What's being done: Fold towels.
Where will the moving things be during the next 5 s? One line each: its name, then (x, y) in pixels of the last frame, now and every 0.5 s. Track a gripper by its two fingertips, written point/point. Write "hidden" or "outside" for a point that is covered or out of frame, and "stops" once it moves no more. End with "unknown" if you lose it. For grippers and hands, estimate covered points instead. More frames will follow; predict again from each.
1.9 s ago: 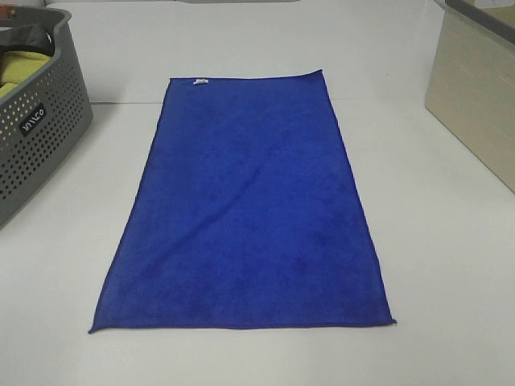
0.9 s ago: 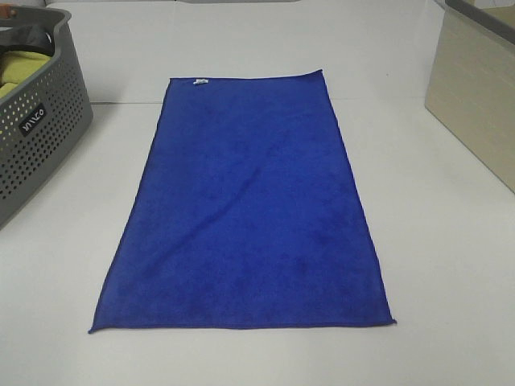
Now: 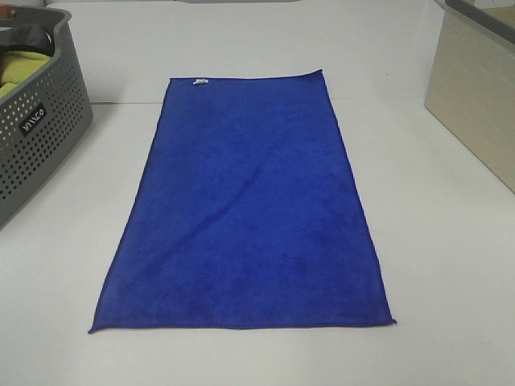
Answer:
blue towel: (245, 211) (245, 211) (245, 211) (245, 211) (245, 211) (245, 211) (245, 211) (245, 211) (245, 218) (244, 225) (244, 239)
left gripper: outside outside outside outside outside outside (98, 279)/(58, 298) (117, 283)/(81, 299) (115, 288)/(91, 301) (112, 293)/(100, 302) (105, 311)/(100, 319)
right gripper: outside outside outside outside outside outside (410, 244)/(467, 261) (366, 260)/(411, 280) (368, 275)/(398, 290) (371, 290)/(385, 300) (379, 313)/(384, 320)

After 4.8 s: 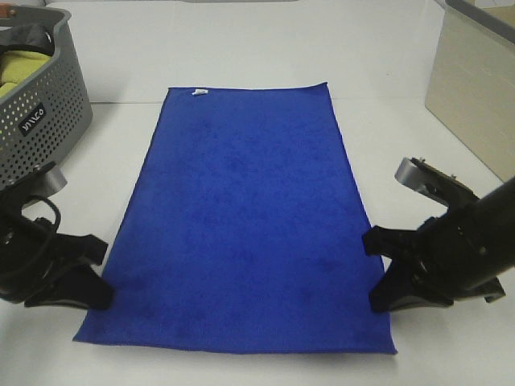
blue towel: (244, 229) (245, 248) (247, 186) (248, 163) (249, 144) (249, 142) (249, 146) (249, 146) (249, 146) (250, 146) (254, 149)
left gripper: (111, 296)/(106, 303) (100, 322)/(95, 330) (133, 188)/(129, 194) (168, 117)/(162, 122) (177, 88)/(171, 93) (178, 97)/(162, 103) (182, 114)/(154, 121) (178, 143)/(145, 153) (165, 159)/(131, 171) (180, 165)/(143, 173) (171, 174)/(166, 178)
right gripper: (372, 299)/(377, 306) (386, 322)/(391, 329) (345, 184)/(349, 189) (328, 114)/(332, 119) (329, 89)/(333, 93) (328, 96)/(344, 102) (327, 108)/(359, 117) (337, 120)/(374, 133) (340, 148)/(378, 162) (325, 155)/(362, 170) (336, 166)/(342, 169)

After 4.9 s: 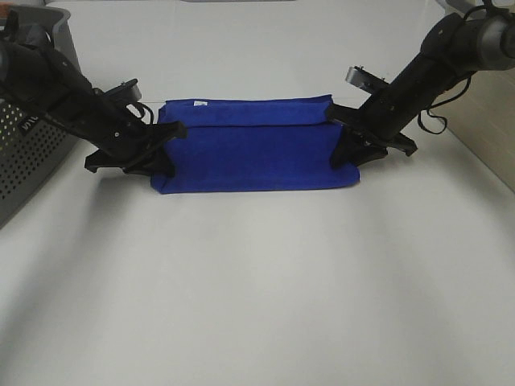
blue towel: (253, 146) (255, 158) (256, 154) (257, 150) (255, 150) (254, 149) (253, 149) (254, 149) (253, 149) (235, 142) (242, 137)
left gripper: (173, 171)/(168, 175) (166, 183)/(161, 186) (163, 160)/(158, 163) (162, 135)/(156, 139) (170, 132)/(152, 139) (179, 129)/(148, 138) (185, 128)/(149, 139) (181, 136)/(161, 143) (176, 141)/(170, 145) (169, 108)/(163, 113) (214, 81)/(208, 87)
right gripper: (332, 163)/(338, 166) (347, 175)/(352, 178) (351, 153)/(356, 156) (352, 130)/(358, 133) (341, 123)/(359, 131) (329, 117)/(360, 129) (322, 113)/(363, 127) (329, 116)/(371, 128) (335, 118)/(378, 129) (334, 119)/(378, 130) (332, 121)/(376, 134)

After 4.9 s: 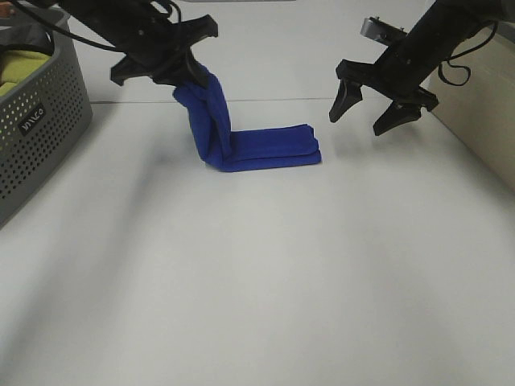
blue towel: (240, 136) (259, 141) (268, 143) (270, 143) (270, 143) (273, 143) (277, 143) stops
left gripper: (206, 79)/(200, 84) (262, 98)/(256, 103) (290, 63)/(264, 87) (244, 12)/(213, 41) (220, 5)/(191, 32) (216, 9)/(186, 35) (215, 13)/(185, 38) outside outside outside outside
right gripper: (332, 120)/(376, 133) (333, 127)/(378, 140) (325, 116)/(369, 135) (262, 79)/(298, 109) (247, 89)/(280, 117) (262, 102)/(295, 125) (281, 110)/(315, 129) (302, 91)/(341, 109) (325, 62)/(368, 80) (378, 13)/(433, 26) (445, 28)/(486, 44)

